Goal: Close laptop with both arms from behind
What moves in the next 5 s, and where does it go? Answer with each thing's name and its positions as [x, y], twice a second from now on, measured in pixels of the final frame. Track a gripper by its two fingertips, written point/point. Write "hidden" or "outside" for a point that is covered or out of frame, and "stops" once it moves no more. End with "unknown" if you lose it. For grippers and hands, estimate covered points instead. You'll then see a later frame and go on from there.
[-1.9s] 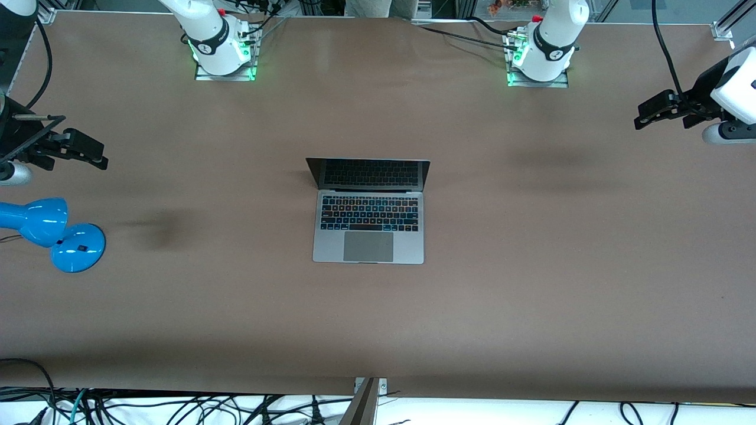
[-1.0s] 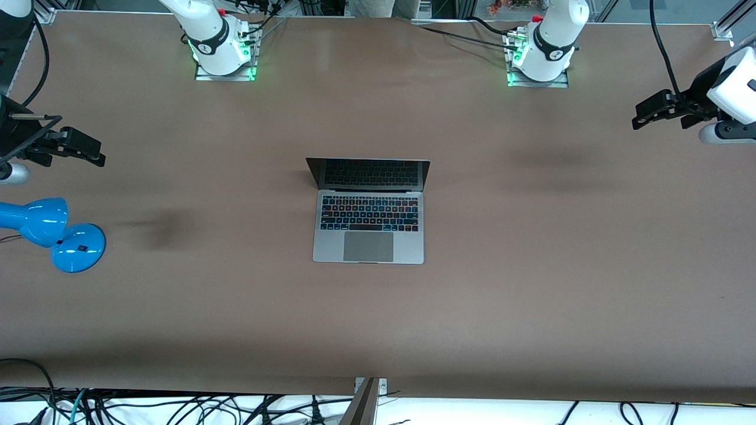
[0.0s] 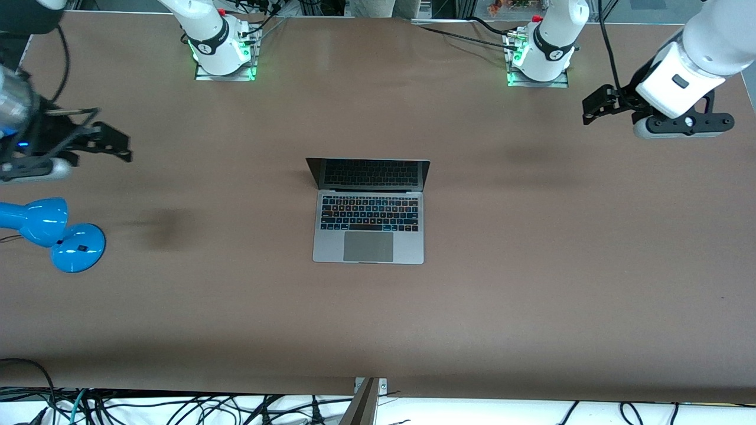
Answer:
robot's left gripper: [586, 120]/[631, 119] [549, 117]/[594, 115] [500, 118]/[543, 116] [449, 115]/[489, 111] [424, 107]/[445, 104] [414, 109]/[415, 109] [415, 132]/[416, 132] [413, 146]/[414, 146] [413, 160]/[413, 160] [412, 173]/[413, 172] [414, 180]/[414, 180]
robot's right gripper: [81, 162]/[129, 158] [148, 155]/[194, 150] [216, 141]/[261, 141] [254, 144]/[289, 144] [303, 138]/[313, 139] [321, 141]/[324, 141] [335, 144]/[337, 144] [340, 151]/[341, 151] [344, 157]/[345, 157] [346, 164]/[347, 164] [345, 174]/[345, 174]

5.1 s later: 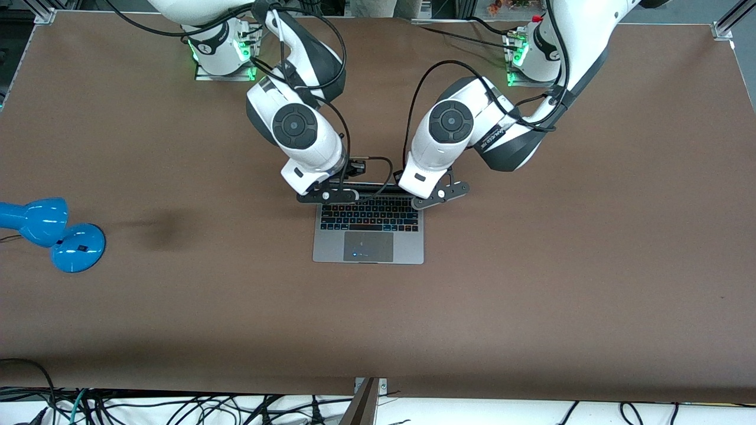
robot's left gripper: [414, 181]/[414, 180] [415, 188]/[415, 188] [417, 196]/[418, 196] [416, 205]/[417, 205] [416, 214]/[417, 214] [415, 221]/[415, 221] [414, 226]/[414, 226] [413, 229]/[413, 228] [412, 231]/[412, 231] [411, 233]/[412, 232] [414, 242]/[433, 232]
robot's right gripper: [344, 176]/[344, 176] [341, 184]/[341, 184] [337, 191]/[337, 191] [336, 199]/[336, 199] [335, 208]/[335, 208] [334, 215]/[334, 215] [332, 223]/[333, 223] [334, 231]/[334, 231] stops

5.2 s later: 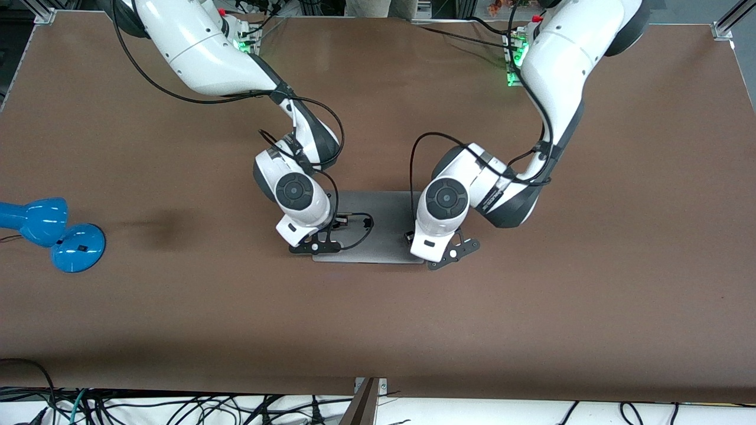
robot's left gripper: [416, 241]/[443, 228] [419, 223]/[452, 209] [452, 182]/[490, 171] [506, 160]/[547, 152] [542, 158]/[583, 151] [545, 177]/[586, 167] [569, 182]/[614, 172] [613, 142]/[661, 135] [632, 106]/[678, 102] [670, 104]/[716, 99] [647, 106]/[694, 105]
robot's right gripper: [327, 229]/[328, 229] [320, 213]/[321, 213] [280, 191]/[295, 193] [208, 180]/[250, 187] [132, 168]/[177, 173] [61, 178]/[110, 180] [52, 180]/[103, 183] [56, 184]/[106, 186] [53, 183]/[102, 186] [52, 183]/[101, 186] [67, 181]/[117, 183]

